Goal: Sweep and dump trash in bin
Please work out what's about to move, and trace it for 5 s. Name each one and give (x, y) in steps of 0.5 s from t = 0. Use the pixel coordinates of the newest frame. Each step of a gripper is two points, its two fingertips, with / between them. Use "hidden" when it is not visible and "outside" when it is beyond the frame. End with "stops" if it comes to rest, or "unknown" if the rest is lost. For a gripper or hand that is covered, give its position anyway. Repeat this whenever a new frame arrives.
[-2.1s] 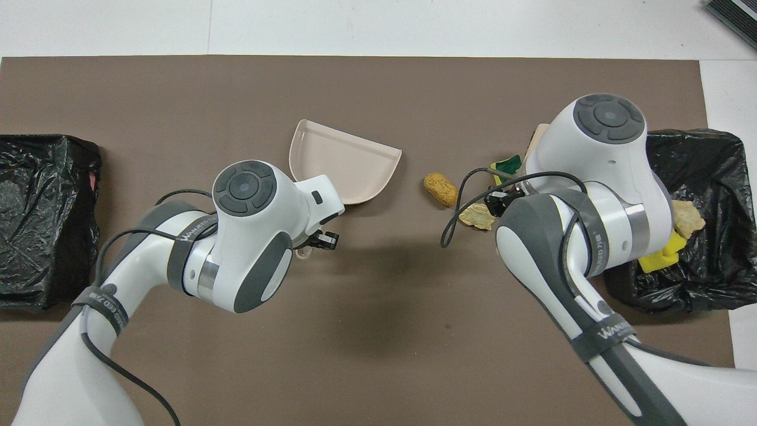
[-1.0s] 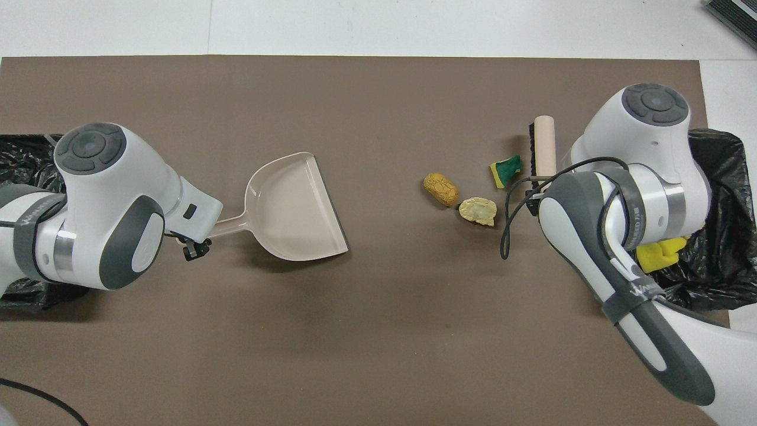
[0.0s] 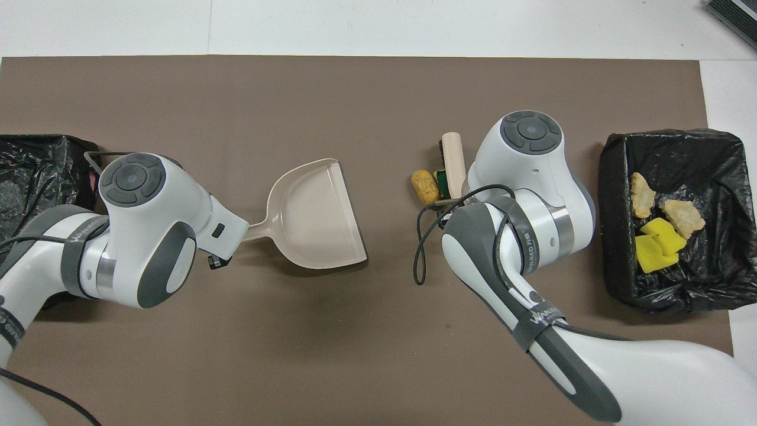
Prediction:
beige dustpan: (303, 218) (303, 218) (303, 217) (303, 216) (303, 215) (303, 215) (303, 215) (303, 215) (298, 222) (305, 226) (311, 232)
beige hand brush: (460, 204) (485, 187) (494, 200) (501, 211) (449, 215) (390, 233) (353, 257) (333, 257) (356, 260) (414, 263) (446, 264)
brown oval nugget: (425, 187) (422, 188) (422, 188) (422, 188) (402, 187) (346, 191) (319, 194) (309, 196) (312, 203) (318, 208) (325, 214)
pale yellow food scrap: hidden (472, 207) (471, 208) (470, 209) (423, 219) (392, 235) hidden hidden hidden (395, 240) (396, 240)
green and yellow sponge piece: (446, 183) (460, 169) (467, 176) (473, 179) (424, 180) (364, 197) (325, 221) (309, 228) (317, 237) (324, 242) (329, 247)
robot's right gripper: (467, 233)/(455, 234) (489, 222)/(477, 223) (523, 243)/(511, 244) (516, 244)/(504, 245) (456, 243)/(445, 245) (399, 264)/(388, 266) (360, 292)/(347, 294) (341, 292)/(329, 294) (365, 297)/(352, 299) (428, 296)/(415, 297) (455, 296)/(443, 296)

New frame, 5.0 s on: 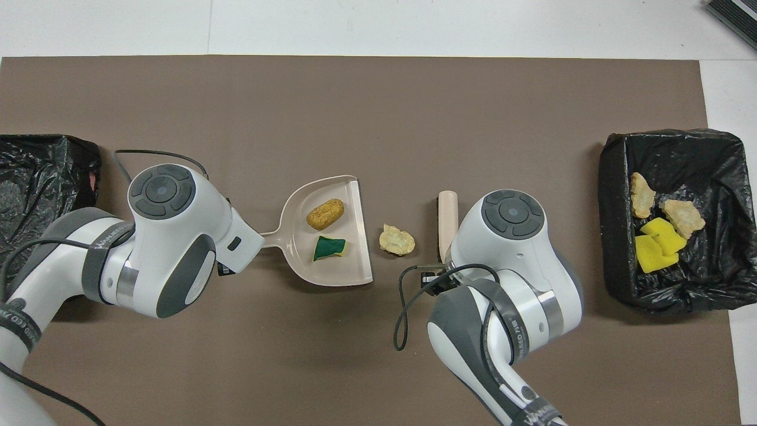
beige dustpan: (311, 233) (311, 233) (307, 226) (290, 210) (263, 195) (245, 193) (240, 195) (239, 195) (239, 195) (235, 190) (223, 179)
beige hand brush: (448, 264) (384, 272) (368, 271) (379, 269) (384, 275) (368, 303) (358, 326) (363, 334) stops
brown oval nugget: (325, 214) (325, 214) (319, 207) (297, 190) (265, 175) (245, 174) (237, 177) (233, 177) (233, 178) (228, 170) (216, 158)
pale yellow food scrap: (396, 240) (359, 237) (341, 232) (326, 211) (297, 191) (278, 186) (270, 186) (265, 182) (265, 182) (261, 177) (249, 164)
green and yellow sponge piece: (330, 247) (330, 247) (312, 244) (295, 229) (269, 213) (251, 211) (246, 214) (246, 213) (246, 213) (242, 200) (230, 187)
robot's left gripper: (236, 251)/(234, 236) (236, 252)/(234, 236) (235, 252)/(231, 237) (219, 247)/(213, 232) (193, 238)/(184, 225) (179, 239)/(169, 226) (172, 250)/(161, 239) (184, 257)/(167, 244) (194, 248)/(166, 228) (192, 238)/(181, 229) (184, 231)/(173, 221)
robot's right gripper: (454, 296)/(442, 296) (390, 304)/(378, 303) (367, 305)/(355, 305) (384, 306)/(371, 306) (391, 312)/(378, 312) (367, 339)/(353, 338) (361, 368)/(348, 368) (367, 371)/(354, 371) (370, 368)/(355, 368) (389, 332)/(355, 327) (451, 263)/(404, 244)

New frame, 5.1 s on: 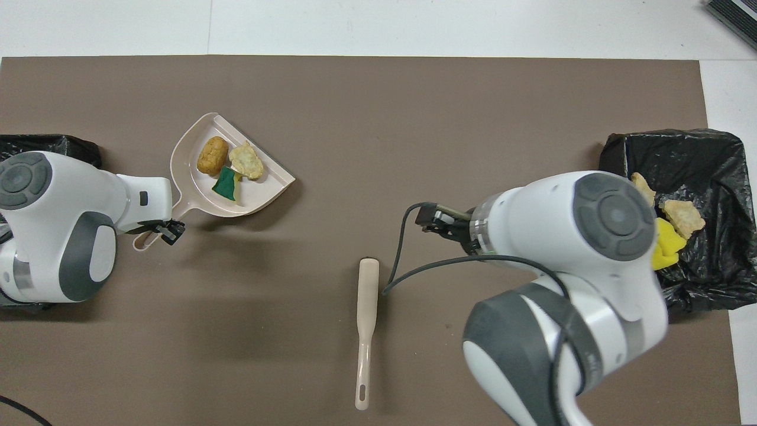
beige dustpan: (220, 176) (151, 147) (52, 157) (5, 204) (3, 252) (2, 272) hidden hidden hidden hidden (12, 208)
brown oval nugget: (213, 155) (140, 123) hidden hidden hidden hidden (6, 213) (2, 217) (2, 217) hidden hidden
pale yellow food scrap: (246, 161) (177, 126) (64, 132) hidden hidden hidden (44, 199) stops
green and yellow sponge piece: (227, 183) (162, 154) (54, 163) hidden hidden hidden hidden hidden (18, 224) hidden hidden
robot's left gripper: (178, 226)/(166, 216) (107, 204)/(93, 196) outside outside outside outside outside outside outside outside outside
robot's right gripper: (470, 251)/(423, 229) (622, 214)/(561, 193) (713, 205)/(643, 191) (708, 198)/(638, 187) (706, 198)/(637, 187) (705, 198)/(636, 187) (705, 199)/(636, 188) (705, 199)/(635, 189) (704, 205)/(634, 201) stops

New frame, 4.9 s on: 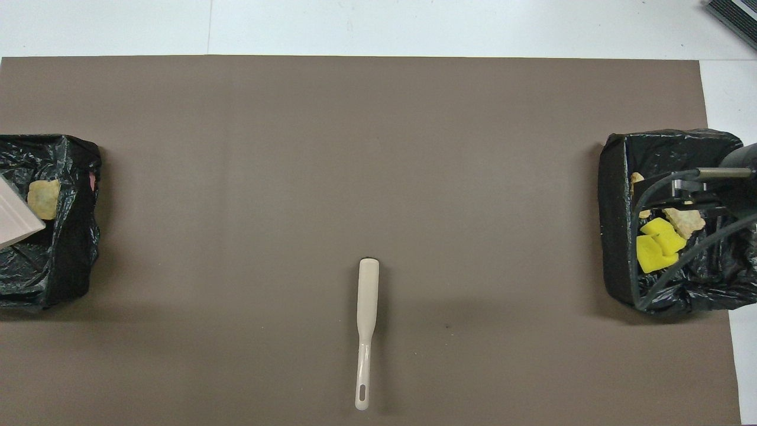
beige dustpan: (5, 215) (41, 180) (187, 142) (298, 135) (342, 149) (358, 162) (358, 165) stops
robot's left gripper: outside outside (158, 204)/(140, 199) (297, 190)/(281, 189) (336, 201)/(321, 199) (364, 216)/(349, 215) (362, 213)/(348, 213) (362, 202)/(333, 203) (289, 167)/(241, 174) (164, 175)/(112, 176) (98, 197)/(39, 198)

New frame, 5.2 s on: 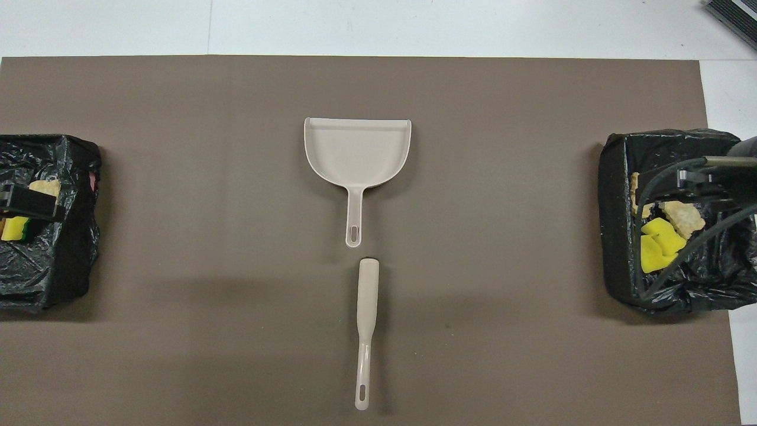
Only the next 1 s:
robot's left gripper: (57, 213)/outside (31, 208)/outside (57, 211)/outside

